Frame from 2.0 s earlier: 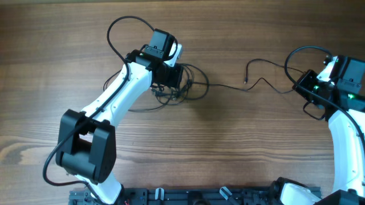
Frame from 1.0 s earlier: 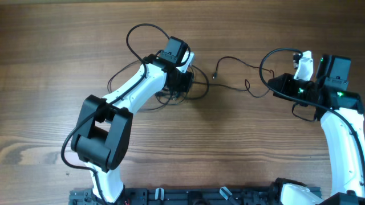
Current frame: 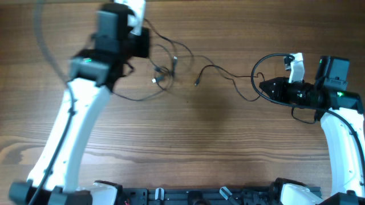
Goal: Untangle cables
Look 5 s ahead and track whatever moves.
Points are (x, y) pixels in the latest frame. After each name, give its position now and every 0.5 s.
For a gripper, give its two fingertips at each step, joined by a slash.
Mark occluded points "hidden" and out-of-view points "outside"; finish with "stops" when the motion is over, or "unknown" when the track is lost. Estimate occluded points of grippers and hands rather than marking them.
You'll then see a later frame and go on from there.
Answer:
thin black cable: (220, 76) (245, 84) (262, 92) (263, 99) (237, 97) (224, 97) (220, 97) stops
long black cable: (148, 65) (143, 68) (138, 72) (137, 78) (149, 82) (155, 88) stops
black USB cable: (165, 71) (172, 76) (174, 81) (169, 85) stops
robot's left gripper: (143, 33)/(143, 33) (73, 23)/(74, 23) (32, 28)/(32, 28) (65, 28)/(65, 28) (116, 30)/(116, 30) (161, 48)/(165, 49) (157, 51)/(164, 51) (154, 52)/(162, 53) (153, 56)/(161, 57) (153, 56)/(161, 57) (152, 54)/(161, 55)
robot's right gripper: (261, 85)/(261, 85) (297, 88)/(297, 88) (331, 110)/(331, 110) (316, 102)/(317, 102) (266, 90)/(266, 90) (256, 93)/(256, 93) (246, 101)/(246, 101) (255, 96)/(255, 96) (255, 102)/(260, 103) (245, 102)/(262, 103) (227, 103)/(245, 97)

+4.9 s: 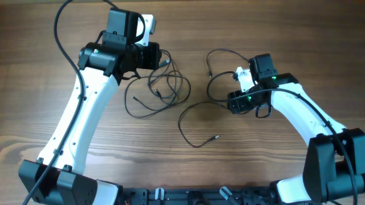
thin black cable: (219, 99) (219, 99) (219, 99) (219, 99) (232, 89) (231, 87) (226, 88) (224, 89) (225, 90) (226, 92) (224, 96)
robot's left gripper: (152, 54)/(161, 55) (149, 52)/(160, 54) (142, 62)/(153, 63) stops
robot's right gripper: (229, 106)/(247, 101) (219, 99)/(234, 88) (215, 104)/(228, 94) (217, 108)/(227, 101) (244, 98)/(244, 98) (256, 94)/(257, 94) (224, 94)/(224, 94) (230, 92)/(231, 92) (246, 87)/(264, 86) (230, 88)/(248, 86) (222, 94)/(239, 87)

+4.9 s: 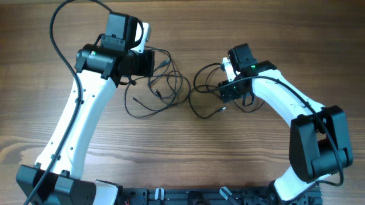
thin black cable: (224, 96) (224, 96) (224, 96) (224, 96) (225, 96) (246, 85) (269, 71) (300, 54) (321, 37) (345, 86) (345, 89)
robot's right gripper: (223, 95)/(239, 89) (225, 97)/(238, 92) (223, 97)/(234, 92) (223, 99)/(234, 94) (229, 100)/(229, 99) (248, 75)/(248, 75) (279, 44)/(279, 44) (338, 25)/(338, 25) outside outside outside

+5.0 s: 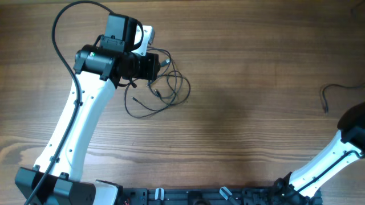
thin black cable: (345, 89) (349, 80) (351, 77) (361, 105) (356, 142) (354, 150) stops
robot's left gripper: (145, 65)/(159, 67) (147, 66)/(161, 68) (147, 67)/(161, 69) (147, 67)/(161, 70) (147, 66)/(161, 68) (147, 64)/(162, 66) (148, 63)/(162, 65) (148, 57)/(164, 59) (141, 53)/(156, 55) (118, 50)/(135, 51) (119, 51)/(135, 51)
robot's right gripper: outside outside (362, 66)/(362, 66) outside outside outside outside outside outside outside (360, 119)/outside

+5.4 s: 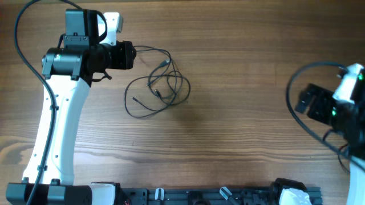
long black cable: (156, 87) (156, 87) (156, 87) (156, 87) (156, 87) (156, 87) (156, 87) (156, 87) (155, 84) (153, 77) (146, 79)
robot's left gripper: (119, 52)/(135, 53) (119, 52)/(136, 54) (119, 53)/(136, 56) (121, 54)/(138, 57) (124, 52)/(141, 57) (121, 52)/(137, 56) (128, 45)/(145, 49) (146, 50)/(157, 58) (153, 62)/(153, 62) (141, 30)/(141, 30) (114, 41)/(114, 41)
robot's right gripper: (300, 94)/(336, 107) (241, 80)/(267, 75) (225, 57)/(255, 50) (236, 78)/(267, 74) (196, 90)/(216, 80) (186, 94)/(206, 84) (187, 93)/(209, 85) (187, 102)/(207, 95) (193, 102)/(215, 98) (194, 104)/(217, 99) (171, 114)/(182, 98)

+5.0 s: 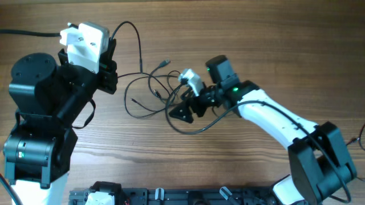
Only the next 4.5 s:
long black cable: (146, 79) (146, 79) (147, 80) (159, 82) (171, 88) (180, 93) stops
black USB cable: (169, 85) (169, 85) (171, 85) (187, 80) (203, 72) (218, 66) (230, 67) (242, 69) stops
robot's left gripper: (114, 41)/(114, 41) (114, 43)/(115, 43) (115, 48)/(116, 48) (129, 50)/(129, 50) (145, 53)/(146, 54) (187, 59)/(188, 60) (192, 62)/(195, 64) (183, 61)/(186, 63) (179, 68)/(182, 70) (178, 70)/(182, 72)
robot's right gripper: (171, 114)/(182, 98) (162, 107)/(177, 90) (167, 95)/(168, 95) (203, 64)/(203, 64) (219, 67)/(219, 67) (258, 68)/(258, 68) (291, 73)/(291, 73) (264, 71)/(264, 71) (244, 73)/(246, 73) (244, 77)/(255, 81)

